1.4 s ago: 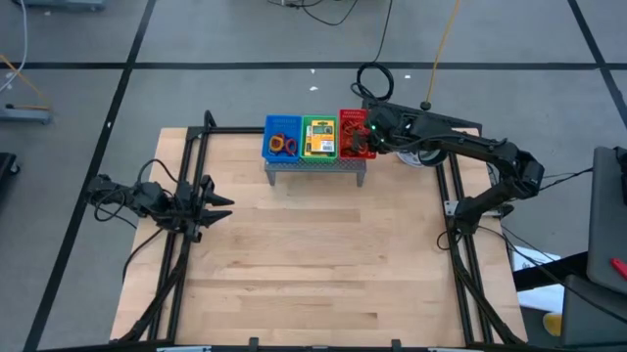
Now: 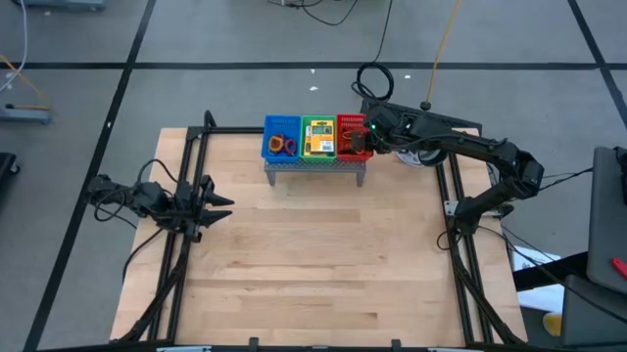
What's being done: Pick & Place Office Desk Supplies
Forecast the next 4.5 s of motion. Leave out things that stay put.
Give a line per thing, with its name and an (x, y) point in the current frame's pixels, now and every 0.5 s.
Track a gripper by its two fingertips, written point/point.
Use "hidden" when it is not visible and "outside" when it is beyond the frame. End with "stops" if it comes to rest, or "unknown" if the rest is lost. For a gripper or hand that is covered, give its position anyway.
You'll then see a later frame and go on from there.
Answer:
robot's right gripper: (363, 144)/(368, 144) (363, 144)/(371, 145) (367, 140)/(375, 141) (365, 124)/(373, 125) (375, 155)/(378, 146) (404, 213)/(401, 201) (406, 219)/(402, 208) (398, 223)/(395, 212) stops

